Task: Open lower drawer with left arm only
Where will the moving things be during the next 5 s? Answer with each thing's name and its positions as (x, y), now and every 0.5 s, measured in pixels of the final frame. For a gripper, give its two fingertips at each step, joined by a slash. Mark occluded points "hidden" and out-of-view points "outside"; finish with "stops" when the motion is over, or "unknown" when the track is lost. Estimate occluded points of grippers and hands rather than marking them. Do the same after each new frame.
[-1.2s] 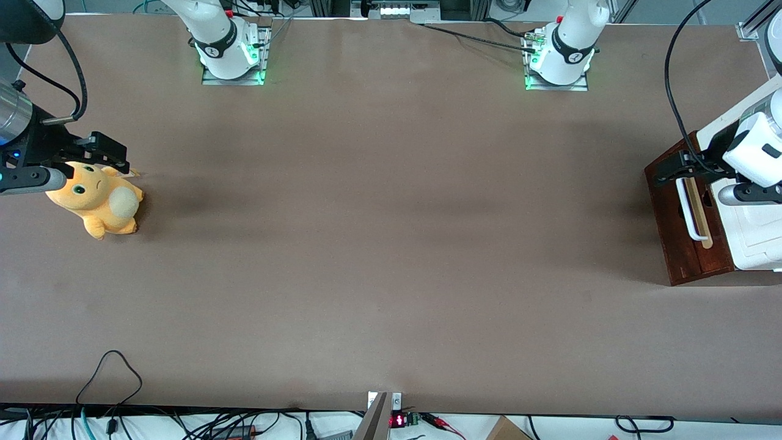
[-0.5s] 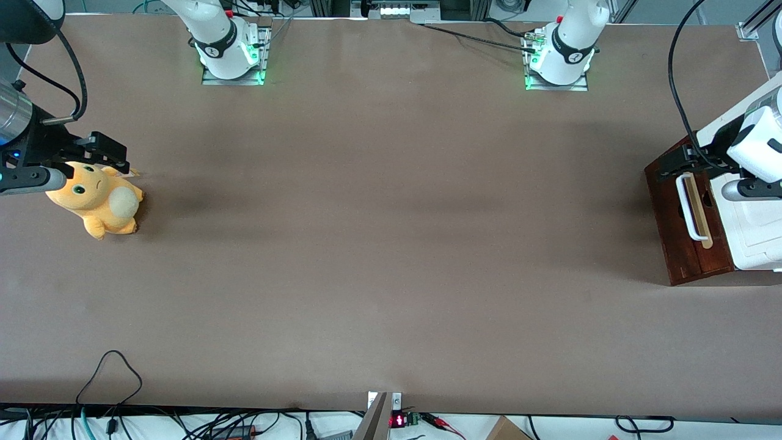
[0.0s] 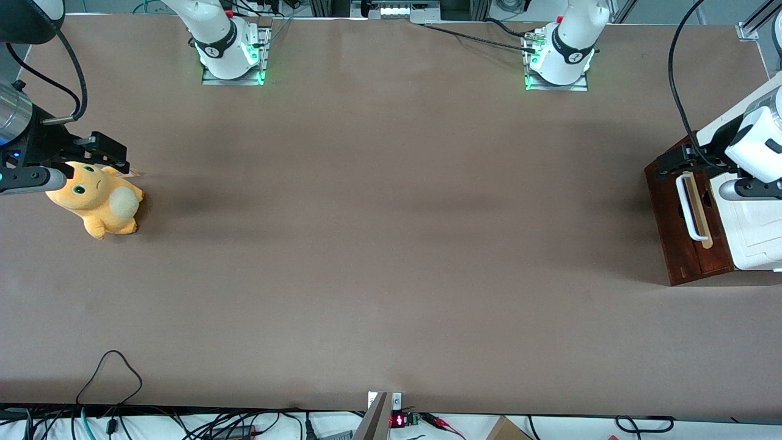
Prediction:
gripper: (657, 175)/(705, 175) (664, 177)/(716, 177) (663, 187)/(718, 177) (651, 193)/(689, 177) (658, 201)/(684, 189) (679, 208)/(702, 198) (688, 211)/(705, 204) (691, 211)/(706, 205) (695, 213)/(707, 208) stops

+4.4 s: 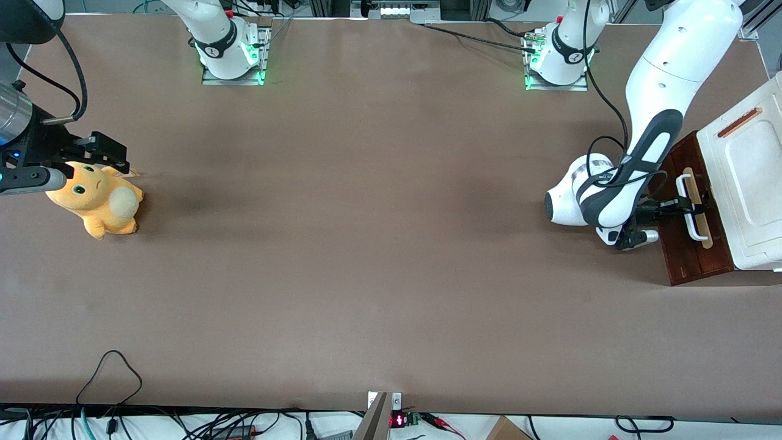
wooden drawer with white handle: (731, 208) (731, 208) (727, 208) (700, 209) (676, 209) stops
gripper: (696, 212)/(705, 209) (698, 214)/(703, 212) (696, 214)/(702, 212) (665, 217)/(670, 215) (641, 218)/(645, 216) (645, 218)/(649, 216) (637, 222)/(654, 213) (617, 230)/(643, 221) (612, 228)/(652, 219) (612, 213)/(659, 207) (642, 193)/(690, 190)

